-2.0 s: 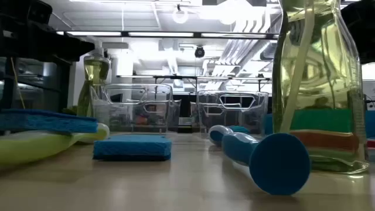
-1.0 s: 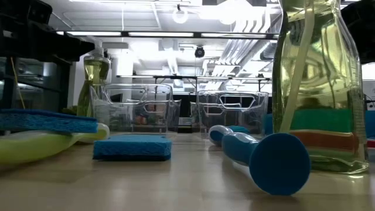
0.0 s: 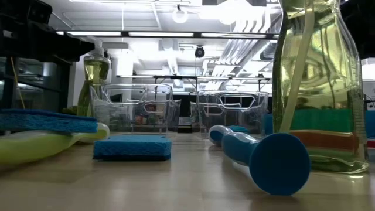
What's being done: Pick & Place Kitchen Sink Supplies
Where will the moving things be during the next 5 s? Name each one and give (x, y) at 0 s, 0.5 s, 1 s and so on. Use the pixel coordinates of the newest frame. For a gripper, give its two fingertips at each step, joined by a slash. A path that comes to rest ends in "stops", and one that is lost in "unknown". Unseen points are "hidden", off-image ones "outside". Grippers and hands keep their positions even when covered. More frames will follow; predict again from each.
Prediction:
robot's right gripper: (306, 31)/(294, 39) (291, 28)/(290, 37) (293, 30)/(286, 39) (300, 40)/(288, 49) (320, 47)/(300, 58) (348, 49)/(320, 65) (374, 45)/(336, 64) outside/(347, 53) outside/(344, 44) (364, 20)/(325, 42) (369, 22)/(325, 49)

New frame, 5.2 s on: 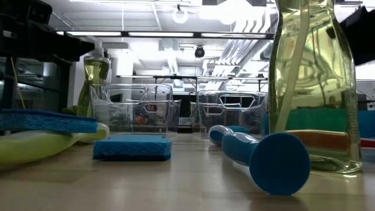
yellow dish soap pump bottle: (313, 81) (310, 81) (308, 81) (309, 81) (309, 81) (299, 80) (279, 76) (275, 58) (270, 40) (272, 34) (278, 41)
robot's right gripper: outside/(324, 44) outside/(307, 17) outside/(287, 14) outside/(277, 22) outside/(252, 16) outside/(230, 31) (233, 13)/(230, 31) (231, 8)/(231, 25) outside/(239, 10) (247, 10)/(253, 17) (257, 30)/(264, 33)

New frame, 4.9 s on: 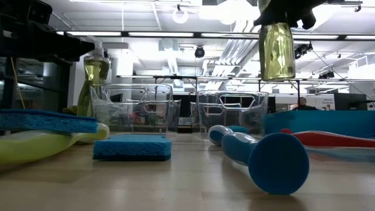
yellow dish soap pump bottle: (276, 36) (287, 58) (294, 79) (294, 92) (291, 98) (286, 101) (282, 102) (279, 102) (279, 102) (280, 101) (283, 97)
robot's right gripper: (255, 25)/(262, 29) (267, 53)/(275, 54) (276, 72)/(286, 71) (274, 80)/(284, 81) (274, 83)/(283, 84) (266, 90)/(274, 90) (266, 93)/(273, 94) (264, 94)/(273, 95) (262, 94)/(273, 95) (265, 89)/(277, 90) (273, 83)/(283, 85)

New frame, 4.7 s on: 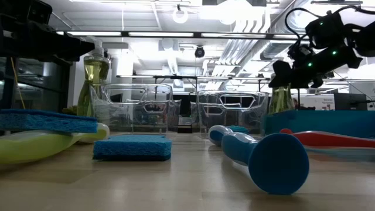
robot's right gripper: (269, 86)/(280, 87) (273, 80)/(283, 82) (272, 83)/(283, 86) (271, 83)/(282, 85) (270, 84)/(281, 86) (270, 84)/(281, 87) (273, 88)/(286, 90) (271, 88)/(285, 92) (274, 76)/(286, 80) (283, 43)/(294, 54) (294, 8)/(296, 28)

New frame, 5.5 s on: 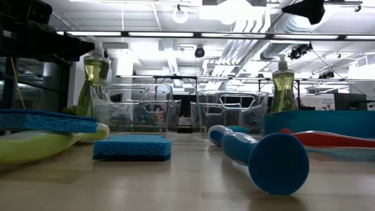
robot's left gripper: (92, 42)/(78, 38) (92, 42)/(78, 38) (92, 42)/(78, 38) (94, 43)/(82, 39) (97, 42)/(86, 39) outside outside (91, 4)/(89, 4) (88, 14)/(83, 11) (86, 21)/(81, 13) (81, 23)/(77, 16)
robot's right gripper: outside/(280, 11) outside/(265, 11) outside/(265, 13) outside/(266, 14) outside/(278, 20) outside/(279, 23) stops

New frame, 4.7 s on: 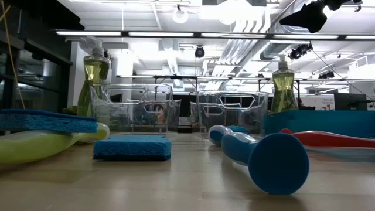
robot's left gripper: (85, 21)/(81, 14) (80, 22)/(76, 14) (91, 21)/(87, 10) outside outside (135, 10)/(132, 1) (115, 21)/(110, 12) (104, 35)/(97, 24) (100, 43)/(93, 33) (100, 33)/(90, 22) (97, 35)/(86, 22)

